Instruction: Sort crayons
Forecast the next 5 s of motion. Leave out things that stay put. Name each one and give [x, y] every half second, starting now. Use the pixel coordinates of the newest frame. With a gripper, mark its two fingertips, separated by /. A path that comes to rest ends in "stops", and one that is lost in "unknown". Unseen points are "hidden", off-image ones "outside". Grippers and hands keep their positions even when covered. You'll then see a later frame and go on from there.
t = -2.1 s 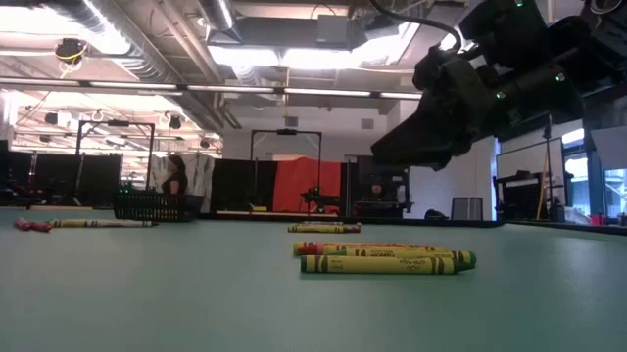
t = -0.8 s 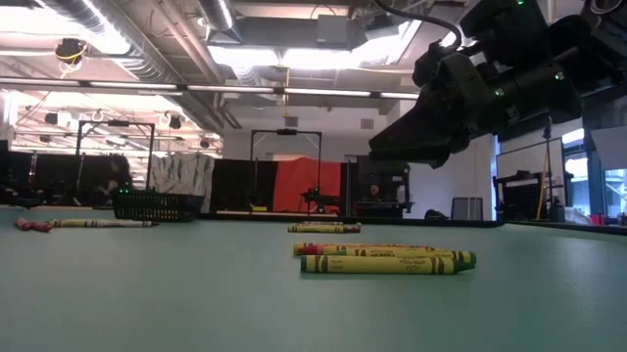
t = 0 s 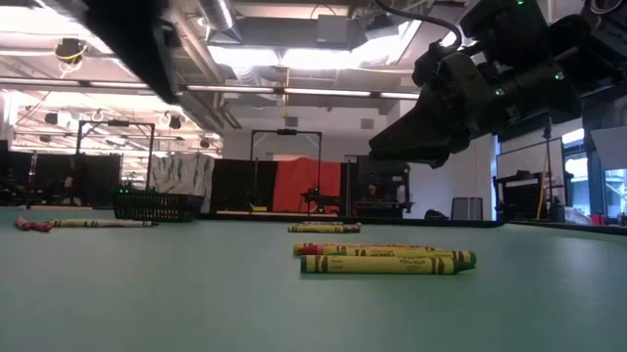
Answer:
yellow-wrapped crayon: [323, 224] [323, 224] [323, 224] [323, 224] [323, 224] [323, 224] [323, 224] [322, 221] [315, 205] [280, 168] [184, 112]
robot's left gripper: [182, 106]/[176, 102] [263, 130]/[262, 129] [286, 139]/[288, 139] [297, 179]/[299, 180] [314, 209]/[316, 209] [307, 218]/[307, 218] [305, 225]/[305, 225] [305, 226]/[305, 226] [294, 203]/[294, 203] [251, 156]/[251, 155] [153, 104]/[153, 104]
robot's right gripper: [370, 146]/[370, 158] [384, 170]/[384, 177] [405, 188]/[405, 189] [411, 196]/[412, 197] [411, 196]/[412, 197] [410, 196]/[412, 197] [405, 190]/[408, 191] [403, 187]/[406, 188] [403, 187]/[405, 188] [404, 187]/[406, 189] [389, 166]/[391, 173]

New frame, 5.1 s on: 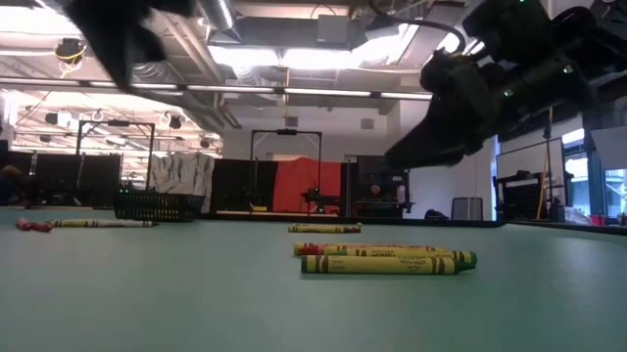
yellow-wrapped crayon: [322, 226] [322, 226] [322, 226] [322, 226] [322, 226] [322, 226] [322, 226] [322, 226] [322, 226] [322, 226] [328, 210]
robot's left gripper: [125, 91]/[124, 91] outside outside outside [158, 58]/[141, 48] [236, 116]/[227, 109] [262, 113]/[260, 109] [265, 120]/[264, 118] [265, 119]/[264, 118] stops
robot's right gripper: [386, 159]/[387, 167] [385, 79]/[377, 98] [383, 57]/[373, 80] [385, 74]/[376, 94] [376, 136]/[377, 143] [365, 157]/[371, 161] [348, 185]/[355, 188] [332, 223]/[339, 224] [337, 230]/[345, 229] [343, 237]/[344, 237] [347, 212]/[347, 212]

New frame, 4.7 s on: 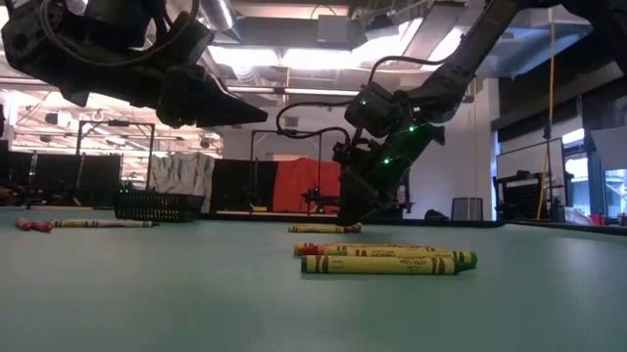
yellow-wrapped crayon: [322, 226] [331, 199] [325, 171] [319, 142] [314, 119] [302, 126] [239, 140] hidden hidden hidden hidden
robot's left gripper: [266, 114]/[266, 116] [266, 115]/[265, 117] [269, 125]/[268, 121] [289, 107]/[288, 99] [301, 106]/[301, 101] [300, 104]/[300, 103] [232, 125]/[232, 125] [182, 153]/[183, 154] [188, 159]/[193, 163] [237, 148]/[238, 145] [248, 139]/[248, 135]
robot's right gripper: [344, 236]/[345, 235] [344, 198]/[344, 198] [321, 142]/[321, 142] [311, 120]/[312, 120] [312, 120]/[312, 121] [313, 121]/[315, 122] [342, 126]/[342, 129] [342, 140]/[343, 141] [342, 141]/[343, 142] [335, 150]/[340, 149] [340, 176]/[347, 178]

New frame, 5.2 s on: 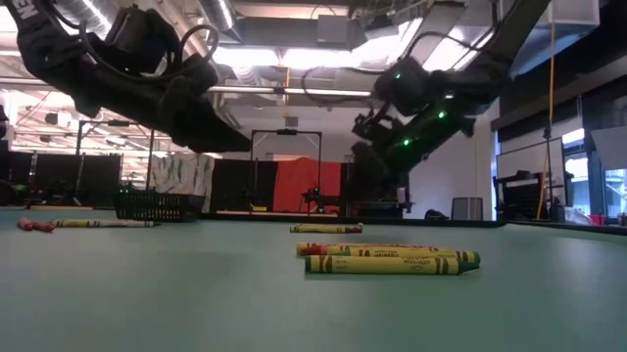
yellow-wrapped crayon: [321, 227] [321, 227] [321, 227] [321, 227] [321, 227] [317, 220] [303, 201] [295, 188] [288, 175] [278, 163] [243, 168]
robot's left gripper: [251, 148]/[251, 145] [254, 149]/[254, 146] [254, 149]/[254, 147] [254, 149]/[254, 147] [254, 148]/[254, 146] [256, 146]/[256, 143] [253, 159]/[254, 160] [260, 163]/[256, 164] [262, 151]/[259, 151] [261, 151]/[261, 151] [253, 163]/[253, 163]
robot's right gripper: [339, 201]/[347, 202] [329, 224]/[338, 223] [328, 219]/[337, 219] [330, 231]/[338, 230] [333, 235]/[334, 235] [331, 230]/[331, 229] [310, 203]/[310, 203] [289, 177]/[289, 177] [282, 165]/[282, 165] [281, 163]/[281, 163] [321, 160]/[324, 161]

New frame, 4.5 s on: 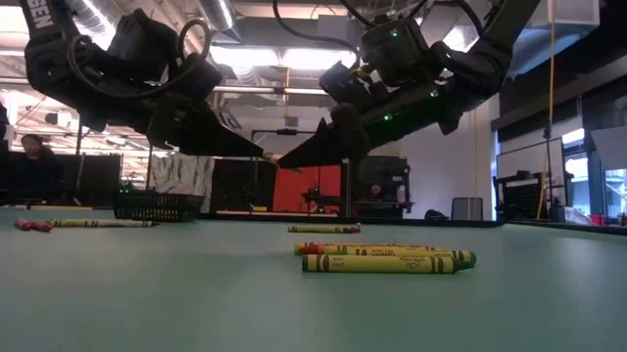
yellow-wrapped crayon: [280, 162] [245, 168] [210, 174] [193, 178] hidden hidden hidden hidden hidden hidden hidden
robot's left gripper: [261, 151]/[261, 151] [255, 162]/[255, 163] [212, 156]/[212, 156] [182, 165]/[182, 166] [165, 167]/[169, 171] [241, 156]/[242, 154] [279, 163]/[279, 160] [287, 159]/[286, 156] stops
robot's right gripper: [281, 163]/[281, 163] [316, 159]/[320, 161] [341, 180]/[347, 178] [341, 187]/[346, 184] [339, 187]/[344, 185] [333, 179]/[340, 176] [339, 187]/[345, 186] [346, 199]/[352, 199] [345, 223]/[351, 220] [347, 236]/[349, 234] [347, 234]/[347, 234]

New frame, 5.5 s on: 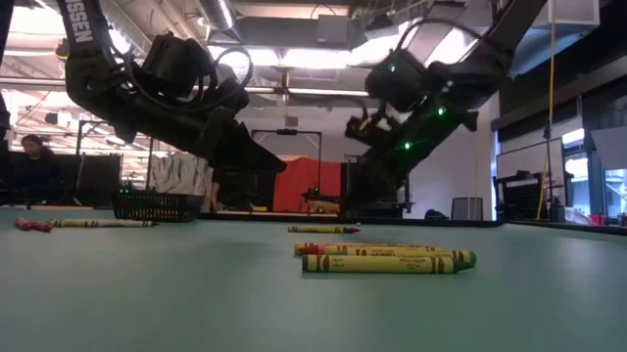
yellow-wrapped crayon: [333, 206] [309, 181] [298, 159] [297, 159] [279, 154] [253, 150] hidden hidden hidden hidden hidden
robot's left gripper: [283, 169]/[284, 167] [284, 169]/[281, 172] [291, 154]/[284, 156] [290, 156]/[289, 157] [282, 160]/[282, 161] [204, 130]/[204, 130] [169, 154]/[169, 154] [165, 167]/[171, 171] [225, 145]/[226, 140] [235, 136]/[235, 132] [235, 136]/[235, 133]
robot's right gripper: [343, 209]/[343, 209] [324, 186]/[324, 185] [306, 163]/[307, 163] [303, 158]/[303, 158] [322, 151]/[324, 151] [342, 167]/[346, 164] [343, 167]/[346, 164] [342, 167]/[346, 165] [341, 184]/[347, 184] [344, 222]/[347, 220] [343, 225]/[345, 224]

